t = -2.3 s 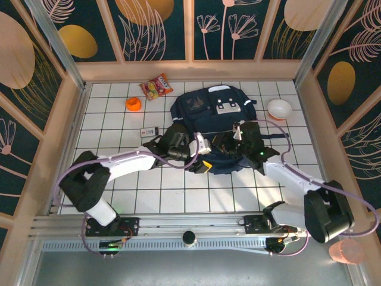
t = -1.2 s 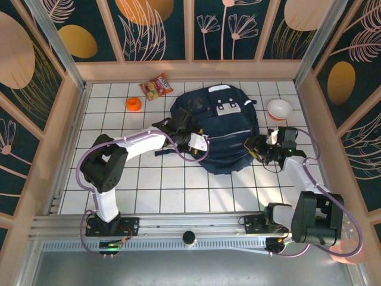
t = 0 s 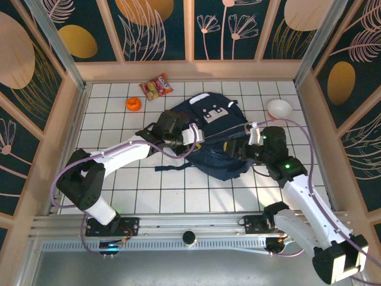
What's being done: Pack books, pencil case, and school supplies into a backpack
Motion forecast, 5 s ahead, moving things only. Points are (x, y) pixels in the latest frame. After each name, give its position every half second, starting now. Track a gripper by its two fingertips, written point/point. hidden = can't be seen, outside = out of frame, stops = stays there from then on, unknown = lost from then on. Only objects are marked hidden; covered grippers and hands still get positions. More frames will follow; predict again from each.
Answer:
navy blue backpack: (210, 135) (208, 134) (209, 132) (210, 132) (210, 132) (208, 132) (207, 132) (205, 133) (203, 132) (200, 132) (197, 133)
robot's left gripper: (200, 143)/(200, 144) (200, 141)/(200, 141) (201, 140)/(201, 140) (201, 138)/(201, 139) (201, 138)/(202, 138) (201, 138)/(201, 138) (197, 138)/(197, 138) (205, 134)/(207, 149) (215, 145)/(215, 146) (196, 145)/(196, 145) (210, 143)/(211, 156)
robot's right gripper: (224, 145)/(231, 144) (211, 153)/(219, 151) (215, 155)/(224, 153) (212, 146)/(219, 145) (215, 145)/(218, 145) (216, 145)/(216, 144) (224, 146)/(225, 146) (221, 146)/(221, 146) (222, 147)/(222, 147) (227, 147)/(227, 147) (219, 150)/(219, 150)

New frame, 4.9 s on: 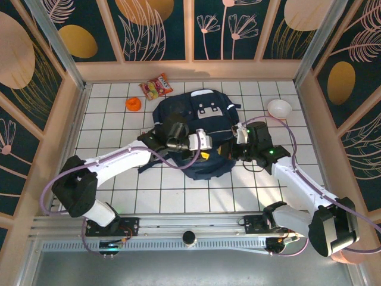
navy blue backpack: (197, 133) (197, 133) (191, 136) (191, 136) (193, 139) (195, 142) (196, 144) stops
robot's left gripper: (207, 141)/(208, 154) (209, 149)/(209, 150) (190, 148)/(191, 154) (210, 140)/(211, 155) (211, 148)/(211, 149) (209, 152)/(209, 153) (208, 145)/(208, 161) (178, 126)/(189, 140) (174, 141)/(185, 148) (187, 147)/(197, 158) (165, 124)/(180, 133)
robot's right gripper: (219, 150)/(219, 150) (224, 147)/(224, 148) (221, 150)/(221, 150) (220, 150)/(220, 150) (230, 145)/(230, 145) (236, 136)/(236, 136) (245, 126)/(247, 127) (228, 139)/(234, 142) (226, 151)/(232, 155) (235, 138)/(241, 141) (231, 138)/(237, 140)

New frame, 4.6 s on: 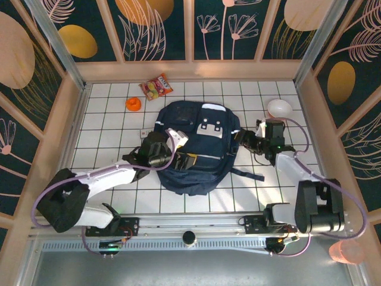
robot's left gripper: (185, 145)/(196, 156) (162, 125)/(178, 132) (169, 140)/(181, 142) (175, 144)/(186, 148) (172, 126)/(184, 139) (199, 140)/(203, 159) (209, 153)/(208, 171) (205, 156)/(205, 156) (198, 153)/(198, 153) stops
robot's right gripper: (236, 137)/(242, 140) (229, 142)/(235, 144) (228, 147)/(233, 152) (231, 139)/(235, 143) (237, 135)/(244, 138) (235, 144)/(241, 147) (235, 144)/(240, 148) (238, 137)/(245, 137) (231, 141)/(238, 133) (223, 150)/(227, 141) (221, 149)/(222, 144)

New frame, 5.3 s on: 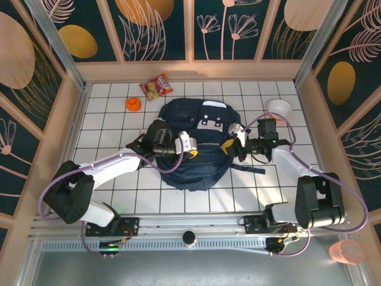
robot's left gripper: (197, 152)/(197, 152) (197, 151)/(197, 151) (198, 147)/(198, 147) (198, 148)/(198, 148) (199, 148)/(199, 148) (199, 148)/(199, 148) (198, 146)/(198, 146) (207, 142)/(207, 142) (185, 120)/(197, 125) (168, 143)/(179, 139) (177, 144)/(177, 143)
robot's right gripper: (222, 148)/(222, 147) (220, 150)/(221, 147) (222, 152)/(224, 146) (225, 144)/(230, 137) (221, 149)/(223, 139) (220, 149)/(222, 144) (219, 147)/(219, 147) (216, 146)/(216, 146) (215, 149)/(215, 149) stops

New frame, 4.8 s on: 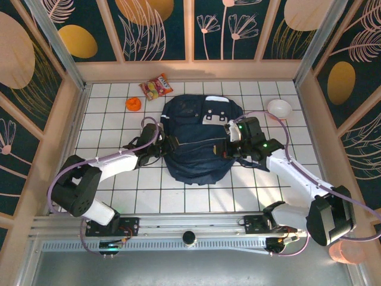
navy blue backpack: (202, 138) (205, 138) (208, 138) (208, 138) (208, 138) (208, 138) (209, 137) (210, 137) (212, 138) stops
robot's left gripper: (174, 145)/(178, 143) (180, 142)/(180, 142) (185, 140)/(185, 140) (186, 140)/(186, 139) (186, 140)/(186, 139) (183, 138)/(187, 135) (188, 145)/(195, 143) (190, 143)/(190, 143) (181, 136)/(181, 136) (183, 129)/(184, 129) (155, 129)/(166, 125)
robot's right gripper: (214, 149)/(214, 149) (200, 150)/(200, 150) (185, 153)/(190, 152) (204, 139)/(211, 131) (202, 150)/(205, 140) (203, 138)/(203, 138) (201, 138)/(201, 137) (202, 137)/(202, 136) (207, 134)/(207, 133) (210, 131)/(210, 131) (212, 130)/(212, 129)

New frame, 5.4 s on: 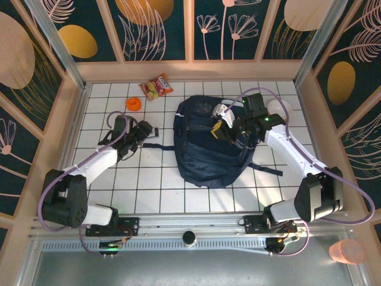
robot's left gripper: (140, 140)/(150, 128) (138, 129)/(147, 116) (137, 102)/(154, 108) (147, 126)/(152, 142) (150, 122)/(154, 139) (150, 124)/(154, 139) (150, 128)/(153, 140) (150, 124)/(153, 137) (153, 123)/(156, 137) (153, 126)/(156, 139) (152, 120)/(155, 135)
robot's right gripper: (212, 131)/(212, 131) (211, 133)/(211, 133) (211, 135)/(212, 135) (211, 137)/(211, 137) (211, 137)/(211, 137) stops

